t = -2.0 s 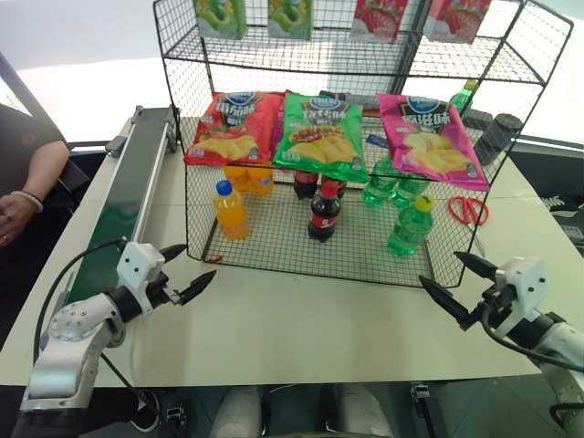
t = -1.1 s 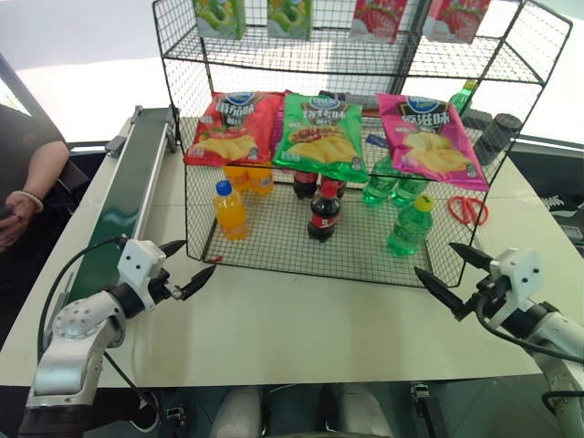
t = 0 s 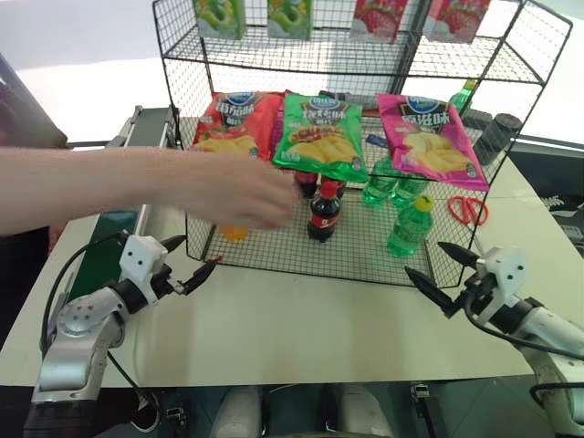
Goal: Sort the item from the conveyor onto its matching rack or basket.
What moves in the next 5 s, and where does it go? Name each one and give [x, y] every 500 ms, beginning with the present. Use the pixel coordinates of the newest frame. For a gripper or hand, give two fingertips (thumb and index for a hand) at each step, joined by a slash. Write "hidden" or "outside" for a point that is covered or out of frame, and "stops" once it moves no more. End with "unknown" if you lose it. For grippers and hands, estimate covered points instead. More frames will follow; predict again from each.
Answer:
green soda bottle with yellow cap: [411, 227] [411, 227] [406, 222] [189, 124] [86, 79] [123, 89] [138, 97] [133, 108] [126, 124] [118, 142] [108, 163]
left gripper: [187, 236]/[218, 260] [187, 239]/[217, 263] [192, 237]/[221, 262] [192, 239]/[222, 263] [171, 236]/[203, 256] [135, 229]/[174, 243] [82, 245]/[127, 245] [68, 248]/[115, 242] [70, 247]/[116, 240] [66, 250]/[111, 239] [54, 252]/[100, 237]
right gripper: [404, 266]/[437, 242] [400, 262]/[433, 238] [394, 262]/[427, 239] [379, 258]/[411, 233] [351, 259]/[379, 231] [324, 262]/[349, 232] [291, 274]/[313, 239] [280, 279]/[302, 243] [275, 280]/[296, 244] stops
hand on the left: [278, 199]/[297, 192] [424, 206]/[444, 203] [420, 195]/[444, 205] [163, 60]/[187, 43] [41, 32]/[55, 18] [104, 57]/[114, 47] [124, 73]/[136, 67] [46, 55]/[64, 49] outside outside outside
hand on the right: [47, 239]/[49, 253] outside outside [39, 250]/[53, 254] [38, 253]/[52, 255] [36, 255]/[51, 257] [35, 257]/[50, 258] [35, 257]/[49, 260] outside outside outside

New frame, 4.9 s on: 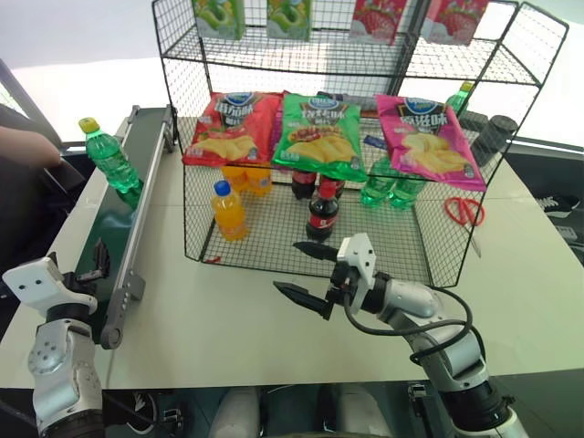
green soda bottle with yellow cap: [110, 158] [100, 182] [89, 205] [74, 235] [94, 224] [205, 237] [279, 251] [295, 255] [335, 239] [378, 224] [397, 220]
left gripper: [54, 252]/[100, 237] [53, 251]/[100, 237] [57, 245]/[104, 236] [61, 244]/[102, 235] [83, 229]/[128, 224] [200, 238]/[232, 252] [277, 243]/[298, 274] [298, 235]/[315, 278] [289, 241]/[308, 282] [288, 246]/[308, 284] [296, 242]/[317, 281]
right gripper: [273, 282]/[292, 244] [271, 283]/[291, 244] [269, 283]/[289, 244] [268, 282]/[287, 243] [270, 281]/[289, 241] [272, 279]/[290, 238] [272, 273]/[292, 236] [275, 268]/[295, 238] [315, 243]/[343, 224] [360, 219]/[393, 212] [380, 212]/[415, 212]

